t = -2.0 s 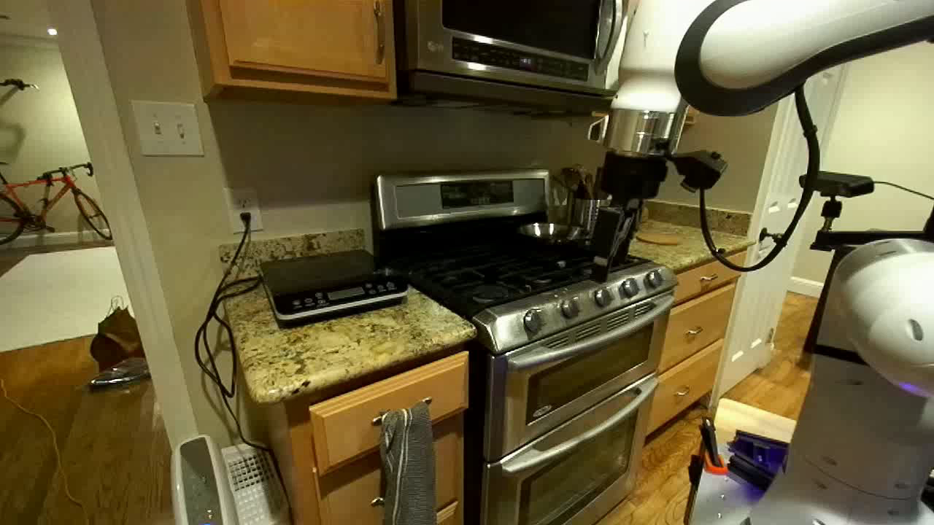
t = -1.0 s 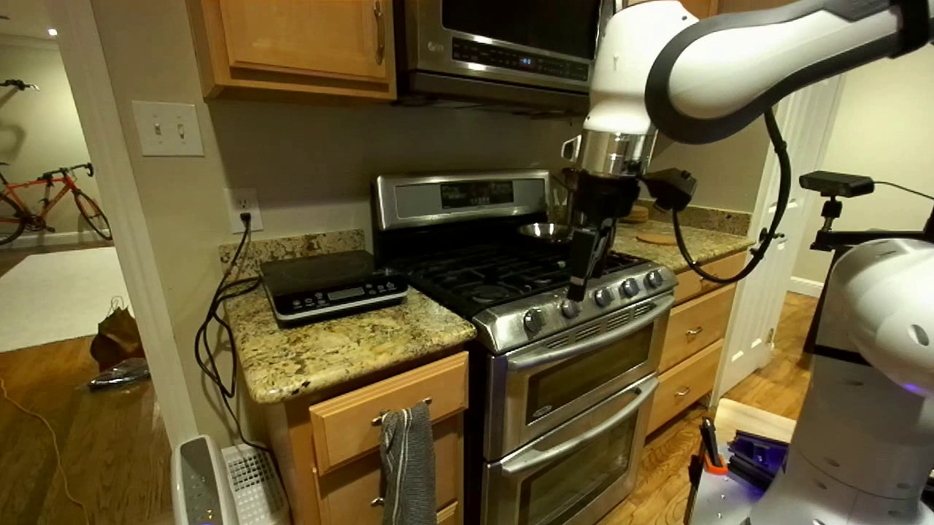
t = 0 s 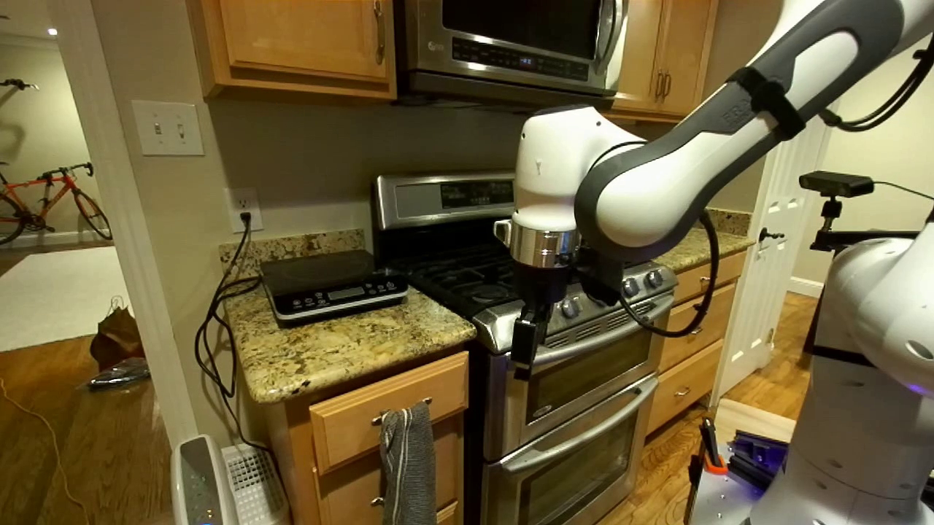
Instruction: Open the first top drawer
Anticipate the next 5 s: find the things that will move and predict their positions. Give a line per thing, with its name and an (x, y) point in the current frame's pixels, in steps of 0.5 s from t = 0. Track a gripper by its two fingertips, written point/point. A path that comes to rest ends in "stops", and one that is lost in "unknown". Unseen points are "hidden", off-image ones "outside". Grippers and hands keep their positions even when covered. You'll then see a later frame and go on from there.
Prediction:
gripper: (536, 340)/(523, 374) (518, 349)/(508, 385) (480, 397)/(481, 442) (472, 405)/(476, 450) (460, 398)/(466, 444) (428, 407)/(437, 453) (421, 412)/(430, 457) (410, 397)/(421, 441) (408, 402)/(422, 445) (400, 392)/(414, 435) (401, 401)/(416, 444)

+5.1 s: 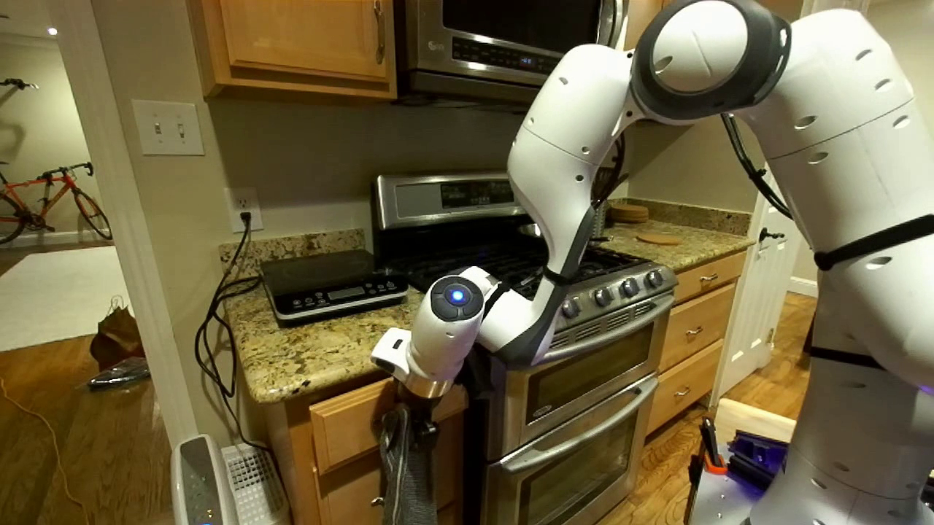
wooden drawer: (390, 408) (390, 408) (390, 408) (392, 412) (397, 424) (403, 433) (404, 435) (404, 436) (412, 442) (418, 446) (419, 446)
grey dish towel: (407, 468) (407, 468) (407, 468) (411, 472) (427, 484) (441, 492) (443, 493) (445, 494) (457, 501) (469, 506) (473, 508)
gripper: (400, 403)/(415, 445) (400, 413)/(415, 453) (400, 413)/(407, 435) (403, 419)/(407, 429) (420, 441)/(426, 452) (432, 456)/(439, 467) (432, 456)/(439, 467) (435, 459)/(442, 469) (451, 478)/(459, 489) (460, 491)/(485, 521) (437, 470)/(490, 521)

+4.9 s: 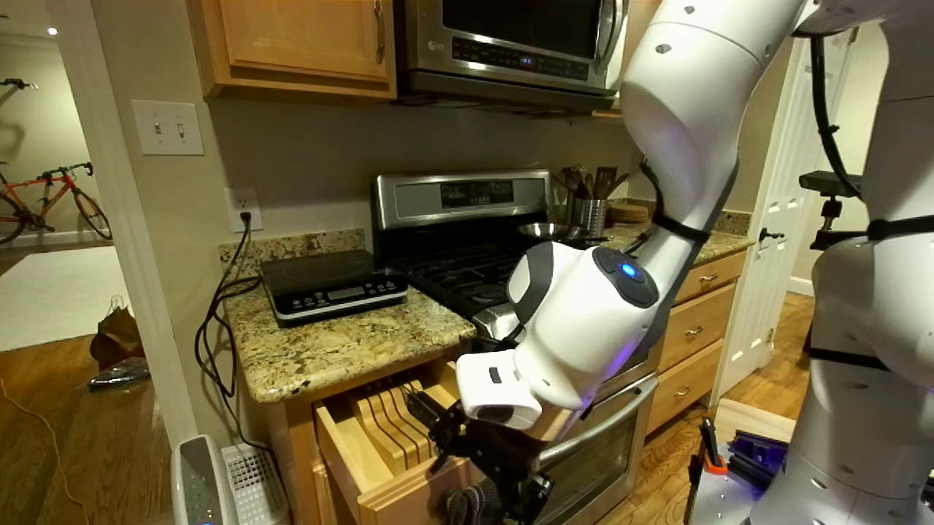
wooden drawer: (419, 446) (419, 446) (419, 446) (420, 447) (420, 448) (433, 455) (445, 461) (455, 466) (454, 465) (450, 463) (447, 461)
gripper: (438, 474)/(490, 524) (434, 444)/(484, 491) (432, 426)/(479, 470) (443, 453)/(490, 493) (444, 468)/(492, 507) outside outside outside (467, 512)/outside (463, 490)/outside (461, 489)/outside

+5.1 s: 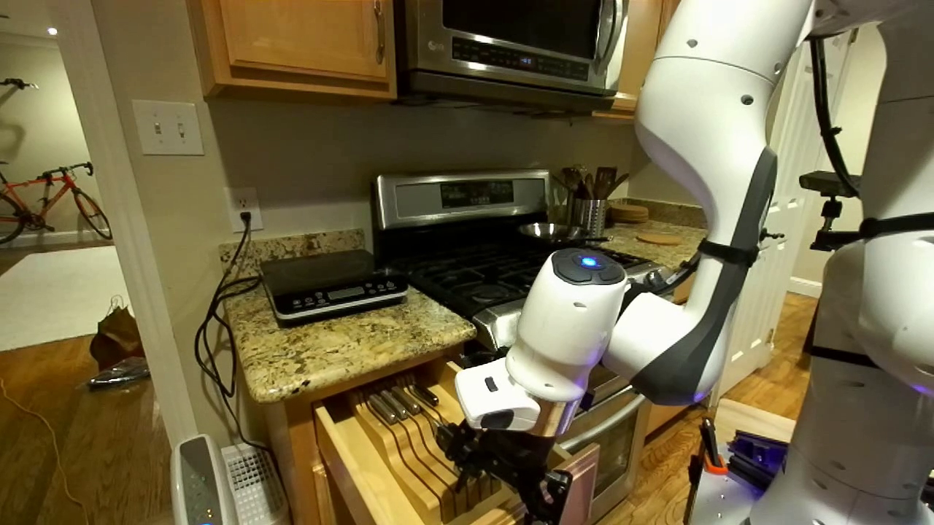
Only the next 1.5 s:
gripper: (461, 489)/outside (459, 508)/outside outside outside

